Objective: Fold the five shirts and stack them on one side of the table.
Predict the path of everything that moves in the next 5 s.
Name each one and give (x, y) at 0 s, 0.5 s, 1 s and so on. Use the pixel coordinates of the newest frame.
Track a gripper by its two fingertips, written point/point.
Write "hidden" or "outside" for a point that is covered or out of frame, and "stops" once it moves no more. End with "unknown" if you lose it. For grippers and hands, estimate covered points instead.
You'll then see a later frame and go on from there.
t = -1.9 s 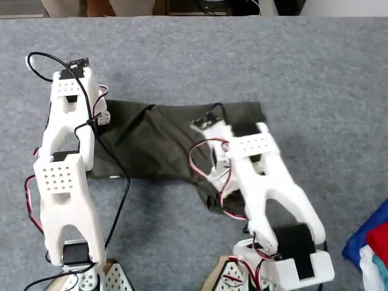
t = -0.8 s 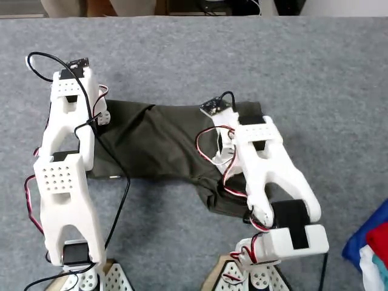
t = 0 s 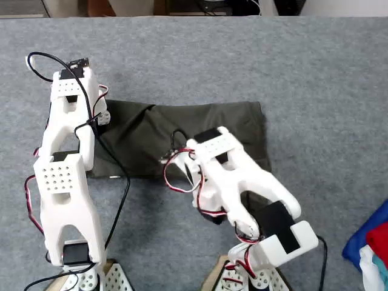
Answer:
left gripper: (102, 131)/(95, 132) (102, 131)/(95, 132) (102, 131)/(95, 132) (102, 119)/(91, 123) (104, 111)/(91, 116) (109, 108)/(97, 112) (109, 100)/(97, 104) (103, 84)/(88, 91) (97, 77)/(79, 84) (93, 92)/(73, 99) (97, 129)/(77, 134)
right gripper: (217, 221)/(225, 217) (219, 197)/(232, 186) (223, 202)/(238, 190) (236, 153)/(257, 137) (243, 122)/(264, 106) (239, 116)/(252, 109) (238, 112)/(245, 109) (241, 110)/(248, 107) (241, 118)/(249, 113) (228, 156)/(240, 147) (211, 197)/(228, 183)

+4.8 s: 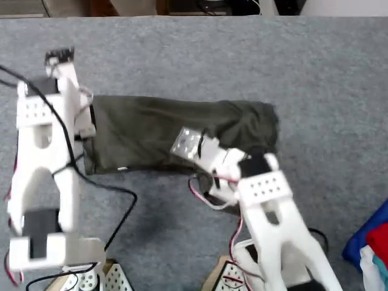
dark olive green shirt: (185, 145) (185, 145) (185, 145) (185, 144) (185, 144) (183, 140) (181, 136) (180, 135) stops
left gripper: (94, 113)/(74, 119) (101, 152)/(82, 156) (102, 160)/(83, 164) (102, 160)/(83, 164) (102, 161)/(83, 165) (102, 161)/(83, 165) (102, 161)/(83, 165) (102, 161)/(83, 165) (102, 161)/(84, 165) (100, 146)/(80, 152) (97, 128)/(76, 136)
right gripper: (212, 195)/(227, 181) (211, 199)/(228, 187) (217, 199)/(231, 190) (225, 199)/(236, 192) (232, 199)/(240, 195) (232, 181)/(238, 178) (231, 161)/(238, 158) (235, 145)/(242, 142) (238, 129)/(246, 126) (243, 126)/(251, 123) (248, 126)/(257, 123)

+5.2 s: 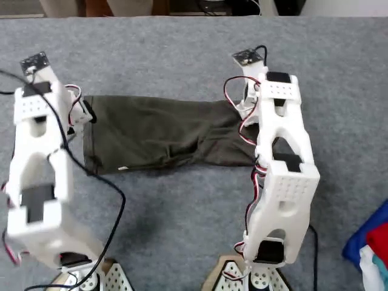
dark olive green shirt: (179, 133) (179, 133) (179, 133) (179, 133) (168, 128) (162, 126) (168, 126) (182, 126) (194, 126) (199, 127) (200, 128)
left gripper: (95, 120)/(74, 130) (96, 122)/(80, 129) (97, 124)/(86, 128) (98, 126)/(92, 127) (75, 103)/(69, 105) (65, 94)/(59, 96) (123, 92)/(117, 93) (186, 94)/(180, 94) (231, 100)/(222, 100) (237, 96)/(222, 99) (220, 83)/(198, 90)
right gripper: (250, 127)/(259, 122) (253, 127)/(262, 123) (256, 127)/(264, 124) (259, 127)/(267, 125) (285, 117)/(298, 117) (295, 113)/(311, 113) (298, 113)/(314, 114) (304, 114)/(320, 115) (314, 115)/(329, 118) (319, 115)/(333, 119) (319, 115)/(333, 119)

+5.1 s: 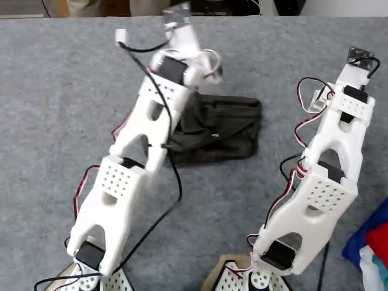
left gripper: (217, 81)/(193, 89) (217, 114)/(199, 118) (216, 122)/(207, 123) (220, 121)/(214, 122) (237, 133)/(230, 133) (249, 146)/(241, 145) (221, 122)/(207, 127) (178, 87)/(158, 100) (172, 101)/(155, 109) (169, 104)/(162, 107) (197, 109)/(190, 110)

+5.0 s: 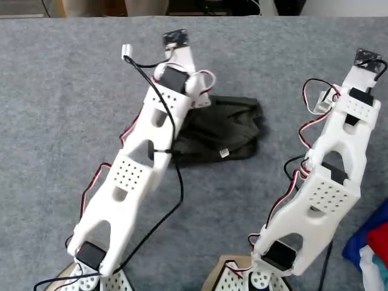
dark olive green shirt: (206, 127) (213, 127) (214, 128) (213, 129) (212, 129) (213, 129) (215, 130) (218, 131) stops
left gripper: (197, 109)/(190, 110) (251, 139)/(244, 139) (251, 122)/(232, 129) (177, 71)/(156, 85) (167, 102)/(155, 109) (161, 102)/(154, 105) (163, 102)/(156, 105) (164, 102)/(157, 106) (165, 100)/(158, 104) (163, 89)/(156, 93) (161, 87)/(155, 91)
right gripper: (324, 116)/(338, 121) (324, 116)/(338, 121) (322, 116)/(336, 120) (298, 110)/(314, 112) (230, 102)/(246, 99) (217, 120)/(228, 117) (240, 133)/(247, 132) (259, 143)/(266, 143) (269, 141)/(278, 142) (259, 116)/(273, 116) (249, 112)/(259, 112)

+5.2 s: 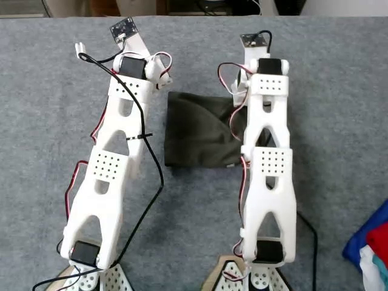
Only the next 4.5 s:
left gripper: (161, 87)/(154, 90) (162, 88)/(156, 92) (174, 95)/(167, 98) (186, 98)/(179, 101) (187, 99)/(180, 102) (183, 99)/(177, 102) (179, 100)/(173, 103) (172, 97)/(166, 100) (141, 69)/(133, 73) (64, 55)/(55, 60)
right gripper: (246, 110)/(254, 110) (257, 98)/(264, 98) (262, 96)/(271, 96) (263, 101)/(275, 101) (264, 113)/(276, 113) (265, 129)/(274, 129) (265, 145)/(273, 145) (273, 127)/(282, 129) (267, 166)/(276, 169) (252, 167)/(259, 173)

